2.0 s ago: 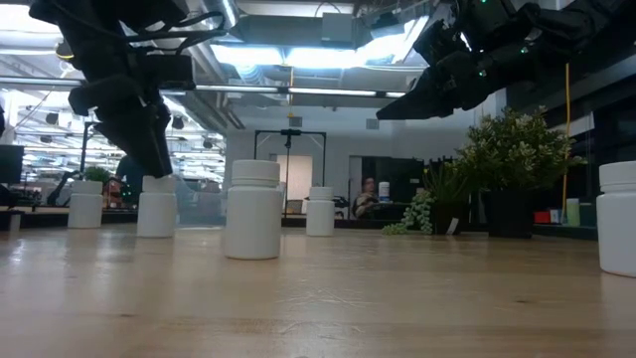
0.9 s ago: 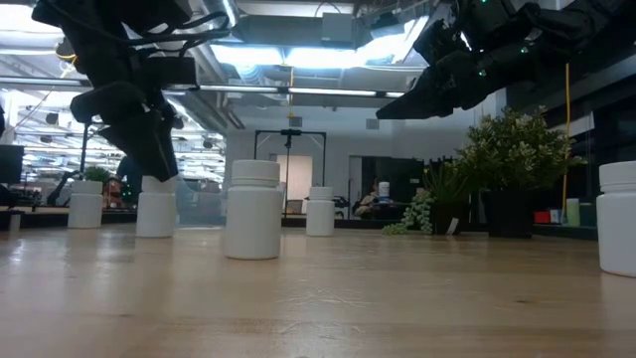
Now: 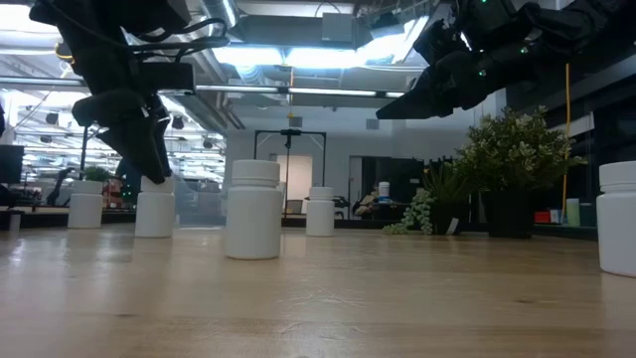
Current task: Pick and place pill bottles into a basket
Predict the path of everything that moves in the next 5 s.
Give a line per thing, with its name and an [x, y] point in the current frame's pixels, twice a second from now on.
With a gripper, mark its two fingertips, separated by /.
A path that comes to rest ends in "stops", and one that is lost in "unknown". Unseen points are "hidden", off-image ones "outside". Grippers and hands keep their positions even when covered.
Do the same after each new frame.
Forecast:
white pill bottle: [155, 207] [155, 207] [156, 206] [168, 188] [198, 150] [230, 134] [239, 147] [240, 171] [236, 186] [232, 193] [234, 193]
robot's left gripper: [167, 178]/[161, 183] [164, 192]/[156, 199] [164, 191]/[156, 198] [168, 175]/[162, 177] [211, 116]/[207, 109] [234, 115]/[235, 111] [244, 128]/[246, 128] [237, 152]/[239, 153] [234, 175]/[234, 177] [231, 182]/[233, 184] [232, 182]/[234, 183]

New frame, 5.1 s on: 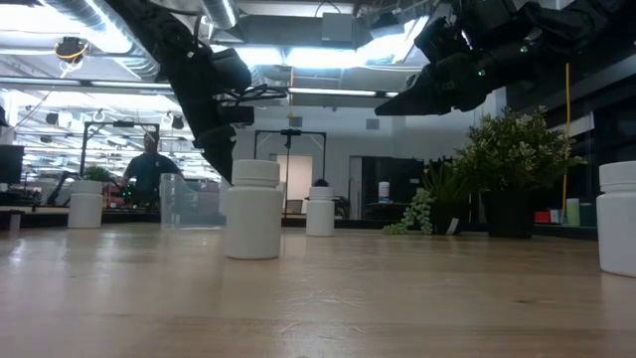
robot's left gripper: [232, 182]/[234, 183] [230, 185]/[233, 186] [230, 187]/[232, 189] [234, 185]/[237, 187] [236, 183]/[239, 185] [225, 141]/[228, 141] [193, 111]/[196, 108] [137, 125]/[140, 124] [109, 140]/[111, 140] [91, 148]/[93, 149] [93, 153]/[110, 158]

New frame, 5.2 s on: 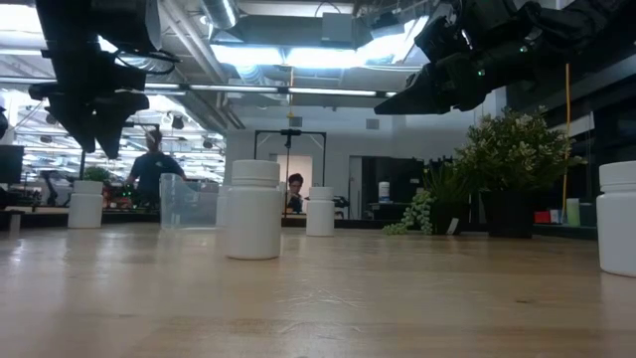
robot's left gripper: [93, 151]/[113, 158] [92, 150]/[116, 157] [84, 157]/[109, 167] [81, 164]/[105, 173] [75, 176]/[99, 185] [78, 180]/[102, 187] [79, 182]/[99, 188] [83, 183]/[104, 188] [83, 182]/[104, 188] [87, 182]/[108, 187] [81, 198]/[101, 203]
robot's right gripper: [378, 111]/[377, 111] [377, 110]/[377, 111] [377, 109]/[377, 109] [377, 109]/[377, 109] [377, 109]/[377, 109] [376, 108]/[376, 108] [375, 105]/[375, 106] [374, 102]/[374, 102] [374, 100]/[373, 101] stops

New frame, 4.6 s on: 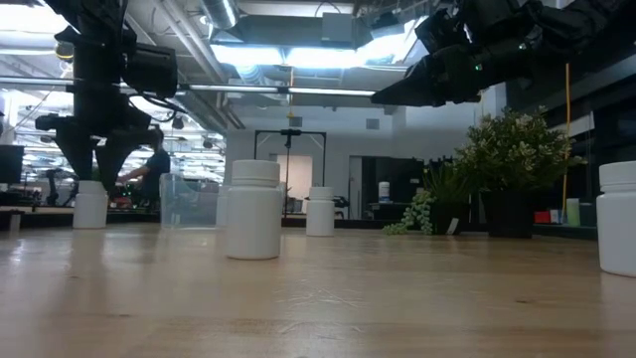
white pill bottle: [90, 205] [92, 205] [97, 205] [117, 176] [135, 136] [156, 130] [193, 137] [203, 148] [200, 161] [197, 173] [198, 179]
robot's left gripper: [85, 184]/[106, 190] [81, 198]/[101, 203] [86, 199]/[101, 202] [111, 174]/[124, 173] [126, 132]/[137, 130] [150, 125]/[158, 122] [187, 139]/[194, 137] [197, 147]/[201, 147] [195, 153]/[199, 154] [191, 168]/[195, 171] [195, 174]/[199, 177]

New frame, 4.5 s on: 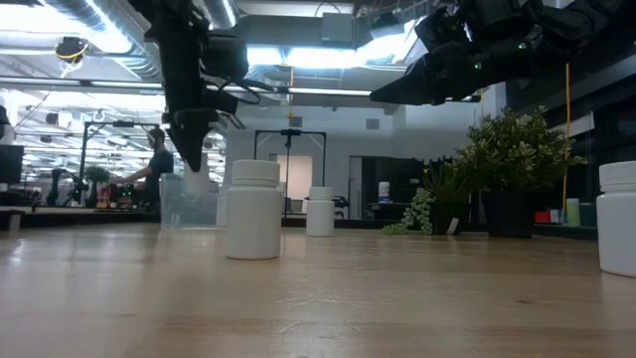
white pill bottle: [197, 173] [198, 179] [199, 184] [200, 190] [199, 196] [199, 204] [200, 205] [200, 205] [197, 204] [196, 204] [204, 205]
robot's left gripper: [191, 168]/[195, 171] [195, 174]/[199, 177] [195, 174]/[199, 177] [195, 184]/[198, 188] [193, 189]/[197, 194] [197, 188]/[201, 194] [197, 188]/[201, 194] [193, 189]/[197, 194] [185, 189]/[188, 195] [182, 191]/[184, 196] [191, 191]/[194, 196]

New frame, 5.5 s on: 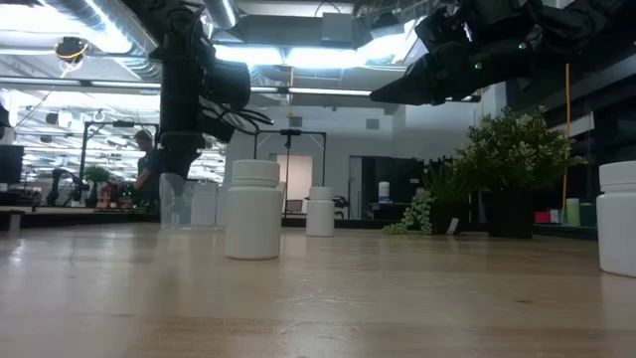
robot's left gripper: [177, 190]/[178, 194] [191, 167]/[191, 168] [210, 114]/[210, 113] [195, 113]/[195, 113] [199, 104]/[198, 103] [203, 107]/[203, 107] [198, 114]/[198, 114] stops
robot's right gripper: [373, 97]/[372, 97] [373, 97]/[372, 97] [373, 97]/[372, 97] [373, 100]/[373, 100] [379, 121]/[379, 121] [385, 151]/[385, 152] [380, 203]/[380, 203] [367, 207]/[365, 207] [362, 201]/[359, 199] [345, 227]/[346, 223] [319, 237]/[323, 233]

